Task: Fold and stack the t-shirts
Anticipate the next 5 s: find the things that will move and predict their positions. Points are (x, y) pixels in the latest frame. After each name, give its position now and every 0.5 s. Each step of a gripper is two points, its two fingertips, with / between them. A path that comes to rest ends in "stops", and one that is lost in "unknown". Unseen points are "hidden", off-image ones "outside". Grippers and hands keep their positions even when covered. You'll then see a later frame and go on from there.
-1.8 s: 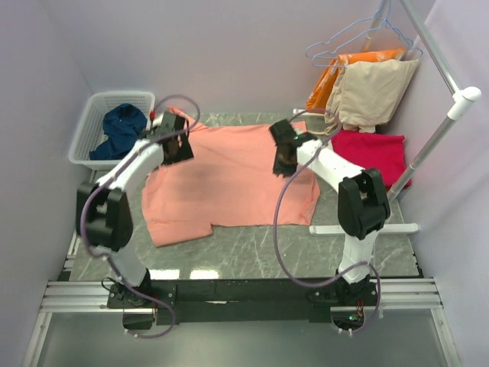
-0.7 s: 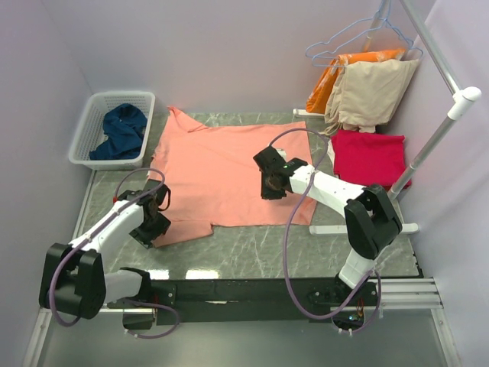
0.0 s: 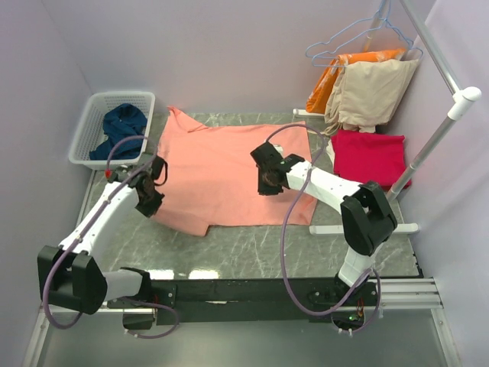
robot's left gripper: (154, 212)/(154, 212) (167, 191)/(167, 191) (155, 186)/(165, 179) (152, 211)/(154, 210) (147, 211)/(155, 204) (152, 210)/(159, 205) (155, 210)/(160, 206) (154, 206)/(161, 201) (157, 208)/(164, 203) (156, 213)/(163, 207) (157, 210)/(162, 207)
robot's right gripper: (264, 193)/(265, 193) (261, 191)/(262, 191) (259, 191)/(260, 191) (256, 190)/(258, 190) (257, 193)/(258, 193) (255, 188)/(256, 188) stops

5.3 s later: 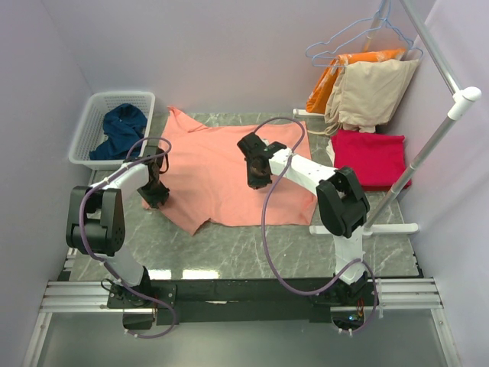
robot's left gripper: (157, 207)/(162, 204) (159, 207)/(163, 204) (161, 207)/(163, 206) (163, 207)/(165, 206) (160, 209)/(163, 207) (161, 208)/(161, 208) (155, 200)/(155, 200) (148, 217)/(148, 217) (145, 220)/(145, 220) (147, 219)/(147, 219) (149, 217)/(149, 217)
robot's right gripper: (256, 187)/(256, 187) (256, 188)/(256, 188) (255, 186)/(255, 186) (255, 186)/(255, 186) (256, 187)/(256, 187) (256, 187)/(256, 187) (275, 193)/(276, 194) (298, 213)/(301, 213) (308, 207)/(313, 208) (317, 216)/(322, 218) (317, 221)/(323, 223)

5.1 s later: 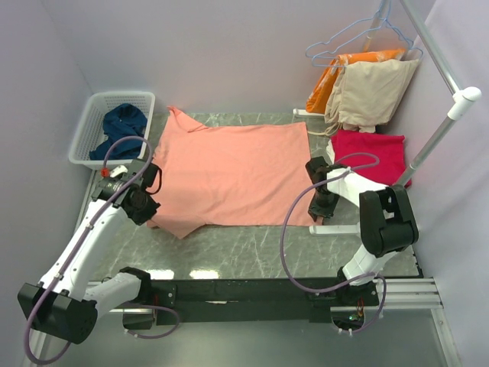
robot's left gripper: (149, 217)/(149, 217) (149, 214)/(149, 214) (150, 219)/(150, 219) (148, 224)/(148, 224) (141, 194)/(141, 194) (134, 169)/(134, 169) (134, 169)/(134, 169) (140, 179)/(140, 179) stops
robot's right gripper: (317, 220)/(323, 223) (318, 218)/(318, 218) (325, 208)/(325, 208) (331, 215)/(331, 215) (328, 203)/(328, 203) (331, 175)/(331, 175) (330, 180)/(330, 180) (302, 194)/(308, 196) (288, 189)/(295, 191) (287, 191)/(294, 193) (292, 194)/(292, 194)

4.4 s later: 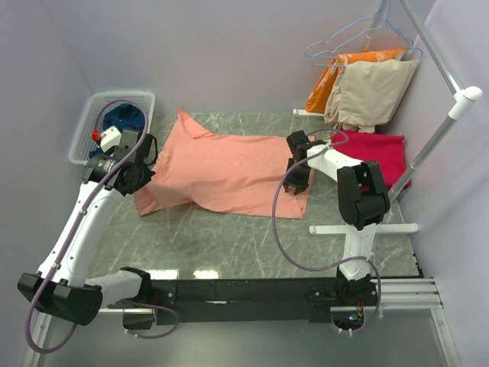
salmon pink t-shirt: (228, 172) (228, 172) (227, 170) (226, 164) (225, 161) (223, 155) (220, 149) (211, 179) (212, 169) (222, 121) (225, 129)
robot's left gripper: (141, 180)/(141, 180) (141, 180)/(141, 180) (139, 176)/(139, 176) (119, 171)/(119, 171) (112, 160)/(112, 160) (105, 103)/(105, 103) (101, 95)/(101, 95) outside (126, 60)/(126, 60) (98, 23)/(98, 23) (172, 157)/(172, 157)
robot's right gripper: (287, 191)/(294, 193) (291, 193)/(291, 193) (301, 180)/(301, 180) (327, 164)/(327, 164) (335, 159)/(335, 159) (341, 117)/(341, 117) (345, 119)/(345, 119) (388, 127)/(388, 127) (315, 97)/(315, 97) (340, 76)/(340, 76) (314, 163)/(314, 163)

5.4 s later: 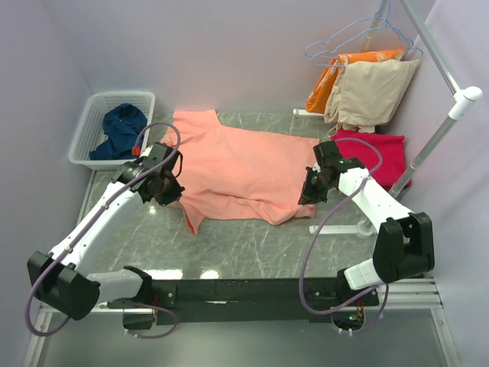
robot's left gripper: (178, 197)/(178, 197) (160, 215)/(160, 215) (159, 216)/(159, 216) (159, 216)/(159, 216) (160, 216)/(160, 216) (160, 216)/(160, 216) (158, 214)/(158, 214) (157, 214)/(157, 214) (157, 214)/(157, 214) (157, 214)/(157, 214) (154, 209)/(154, 209)
robot's right gripper: (300, 203)/(300, 203) (308, 218)/(308, 218) (306, 205)/(316, 209) (312, 216)/(315, 218) (308, 226)/(313, 228) (306, 227)/(306, 227) (310, 212)/(310, 212) (307, 218)/(307, 218) (305, 215)/(307, 215) (302, 219)/(306, 219) (309, 215)/(309, 215)

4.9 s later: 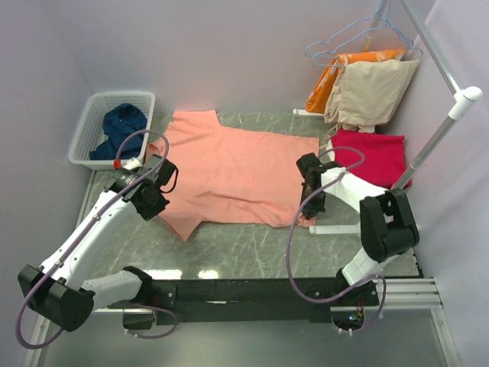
robot's left gripper: (155, 212)/(155, 212) (144, 186)/(144, 186) (125, 177)/(125, 177) (133, 171)/(133, 171) (152, 159)/(152, 159) (165, 160)/(165, 160) (154, 148)/(166, 142) (154, 196)/(163, 193) (153, 213)/(162, 211) (151, 215)/(160, 213) (154, 202)/(163, 200)
robot's right gripper: (307, 218)/(307, 218) (317, 195)/(317, 195) (323, 240)/(323, 240) (321, 230)/(321, 230) (319, 210)/(319, 210) (314, 204)/(315, 204) (312, 187)/(316, 188) (294, 212)/(297, 212) (292, 218)/(295, 219) (297, 199)/(299, 199) (304, 198)/(306, 198)

